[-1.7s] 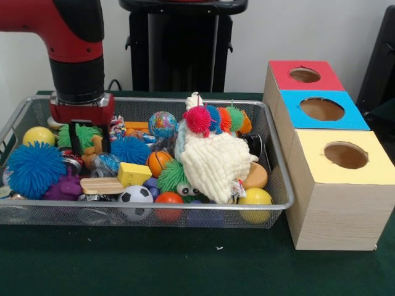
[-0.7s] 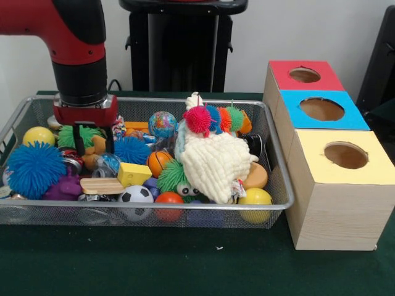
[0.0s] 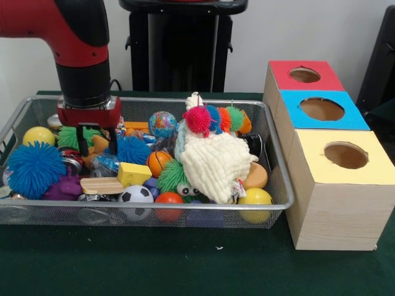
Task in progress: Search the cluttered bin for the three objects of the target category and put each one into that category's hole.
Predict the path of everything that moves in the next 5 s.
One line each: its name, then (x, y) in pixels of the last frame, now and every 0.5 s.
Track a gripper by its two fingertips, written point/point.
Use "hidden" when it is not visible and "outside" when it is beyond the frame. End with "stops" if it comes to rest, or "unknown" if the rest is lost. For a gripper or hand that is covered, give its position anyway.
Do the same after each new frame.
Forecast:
gripper: (107, 157)/(86, 157) (112, 158)/(90, 158) (111, 158)/(89, 158) (86, 147)/(65, 146) (62, 124)/(40, 122) (74, 124)/(53, 122) (98, 135)/(76, 134) (115, 146)/(94, 146) (109, 146)/(88, 146) (98, 144)/(77, 143) (102, 144)/(81, 144)

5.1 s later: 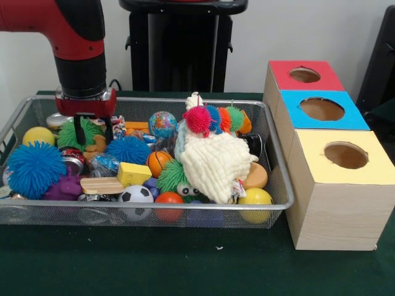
small brown teddy bear: (95, 150) (96, 151) (97, 151) (96, 152) (95, 153) (96, 152) (99, 149) (108, 138) (119, 124) (129, 119) (145, 117)
green spiky ball: (79, 135) (80, 137) (81, 138) (80, 138) (80, 139) (80, 140) (84, 138) (91, 136) (98, 134) (103, 131) (116, 132)
small blue spiky ball: (128, 152) (128, 152) (128, 152) (128, 152) (128, 152) (128, 152) (131, 151) (135, 149) (136, 148) (138, 148) (141, 148)
colourful crumpled wrapper: (108, 126) (109, 126) (109, 127) (109, 127) (109, 127) (109, 127) (110, 126) (114, 123) (110, 119) (104, 117) (103, 117)
gripper: (103, 145)/(82, 145) (107, 150)/(87, 150) (110, 152)/(89, 153) (107, 155)/(86, 155) (108, 157)/(87, 157) (98, 157)/(98, 157) (104, 154)/(104, 154) (109, 135)/(109, 135) (116, 121)/(116, 121) (123, 117)/(123, 117) (139, 113)/(139, 113)

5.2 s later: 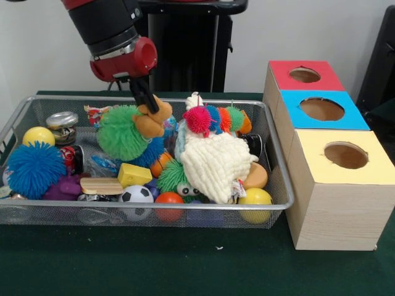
small brown teddy bear: (152, 117) (176, 119) (199, 122) (222, 123) (252, 116) (280, 107) (283, 105) (283, 96) (287, 85) (296, 79) (304, 77)
green spiky ball: (123, 133) (168, 136) (176, 137) (189, 136) (217, 125) (246, 120) (250, 118) (252, 113) (260, 105) (268, 97) (271, 93)
small blue spiky ball: (143, 147) (106, 144) (101, 146) stops
cream cloth: (216, 159) (217, 159) (220, 160) (222, 160) (226, 157) (229, 150) (230, 148) (229, 147) (225, 154) (223, 159) (223, 159)
multicoloured spiky caterpillar toy: (213, 120) (216, 120) (218, 120) (221, 119) (227, 115) (235, 113) (236, 111) (235, 110) (226, 120) (224, 128) (229, 128)
colourful crumpled wrapper: (103, 117) (103, 117) (95, 117) stops
gripper: (148, 114)/(148, 114) (170, 115)/(170, 115) (194, 118)/(194, 118) (216, 119)/(216, 119) (248, 111)/(248, 111) (274, 103)/(274, 103) (280, 101)/(280, 101) (278, 95)/(278, 95) (280, 81)/(280, 81) (292, 73)/(292, 73) (301, 73)/(301, 73)

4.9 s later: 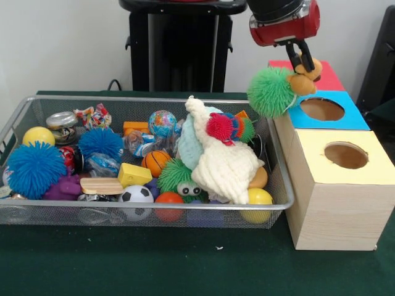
small brown teddy bear: (305, 76) (302, 81) (293, 81) (293, 81) (290, 80) (285, 80) (281, 81) (277, 80) (276, 70) (276, 61) (289, 57)
green spiky ball: (272, 92) (268, 94) (264, 99) (263, 98) (262, 101) (260, 108) stops
gripper: (300, 72)/(300, 72) (297, 77)/(297, 77) (288, 79)/(288, 79) (287, 78)/(287, 78) (288, 78)/(288, 78) (296, 78)/(275, 80) (286, 81)/(283, 81) (280, 81)/(280, 81) (279, 70)/(279, 71) (281, 60)/(280, 60) (292, 57)/(292, 57)

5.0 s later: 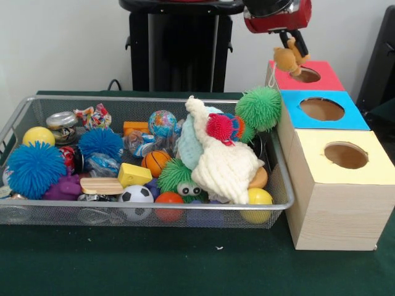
small brown teddy bear: (289, 57) (301, 60) (302, 66) (299, 70) (297, 70) (298, 67) (303, 67) (306, 67) (309, 67) (311, 61) (311, 56)
gripper: (292, 57)/(292, 57) (306, 58)/(305, 58) (308, 63)/(308, 64) (301, 68)/(301, 68) (300, 67)/(299, 67) (301, 64)/(300, 64) (306, 63)/(305, 63) (310, 63)/(310, 63) (312, 64)/(312, 64) (315, 56)/(314, 56) (314, 53)/(313, 53)

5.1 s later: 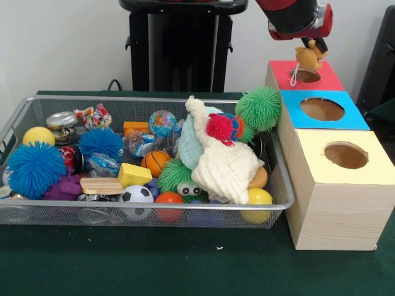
small brown teddy bear: (310, 55) (310, 58) (308, 65) (306, 70) (310, 60) (315, 49) (316, 50) (313, 54) (311, 55) (310, 57) (307, 58)
gripper: (314, 52)/(313, 52) (313, 52)/(313, 52) (312, 61)/(312, 61) (307, 69)/(307, 69) (313, 57)/(312, 57) (318, 46)/(318, 46) (318, 47)/(318, 47) (316, 52)/(316, 52) (314, 53)/(314, 53) (313, 55)/(312, 55) (309, 56)/(308, 56)

